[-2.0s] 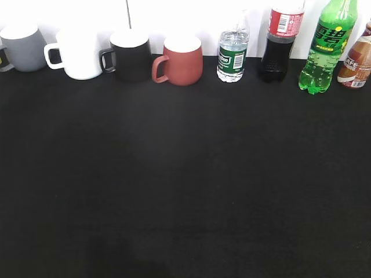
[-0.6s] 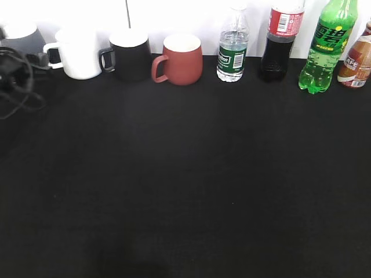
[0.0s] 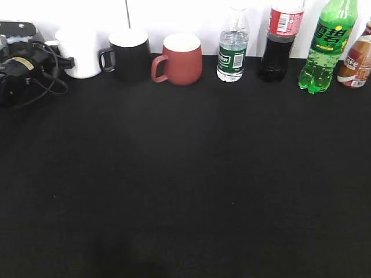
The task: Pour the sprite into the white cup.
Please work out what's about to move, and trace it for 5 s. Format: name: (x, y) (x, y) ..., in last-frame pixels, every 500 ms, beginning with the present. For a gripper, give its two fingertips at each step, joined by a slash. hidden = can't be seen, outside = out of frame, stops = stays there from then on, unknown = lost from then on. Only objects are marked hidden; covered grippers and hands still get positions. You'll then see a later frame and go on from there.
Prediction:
white mug: (77, 52) (73, 39) (71, 50) (84, 90) (87, 96) (88, 96) (90, 96) (126, 117) (146, 118) (148, 121) (149, 124)
green Sprite bottle: (329, 42) (329, 42) (329, 42) (329, 42) (330, 42) (329, 40) (357, 33) (275, 30) (236, 32) (231, 42) (233, 49)
robot's left gripper: (53, 50)/(61, 50) (54, 34)/(58, 34) (7, 11)/(11, 11) (59, 66)/(63, 68) (59, 66)/(63, 68) (59, 66)/(63, 68) (59, 64)/(63, 66) (99, 77)/(102, 79) (127, 80)/(131, 82) (128, 85)/(132, 87) (130, 87)/(133, 89)
robot's right gripper: outside outside outside outside (316, 62)/(351, 62) (302, 58)/(331, 58) (324, 39)/(346, 37) (262, 53)/(281, 30) (255, 50)/(264, 22) (251, 38)/(255, 9) (257, 42)/(259, 14)

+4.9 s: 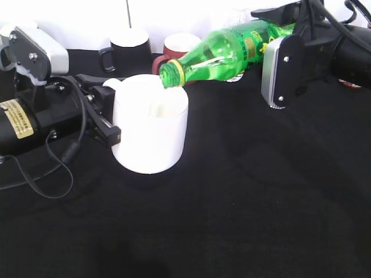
white mug: (149, 123) (150, 129) (149, 132) (146, 113) (79, 62) (61, 47) (73, 52) (78, 54) stops
green Sprite bottle: (232, 49) (234, 51) (234, 52) (254, 4) (293, 4) (301, 4) (303, 5) (320, 15) (330, 39) (325, 39) (324, 40)
robot's left gripper: (129, 86)/(133, 88) (132, 90)/(135, 92) (131, 94)/(134, 96) (125, 80)/(129, 82) (24, 44)/(28, 44) (34, 38)/(37, 38) (52, 44)/(59, 43) (22, 49)/(35, 49) (11, 20)/(26, 21) (11, 20)/(26, 21) outside/(16, 120)
robot's right gripper: (255, 43)/(257, 15) (258, 41)/(259, 14) (258, 40)/(258, 13) (250, 27)/outside outside outside (281, 3)/(304, 0) outside (311, 48)/(330, 50) (299, 64)/(329, 65) (322, 88)/(359, 90)

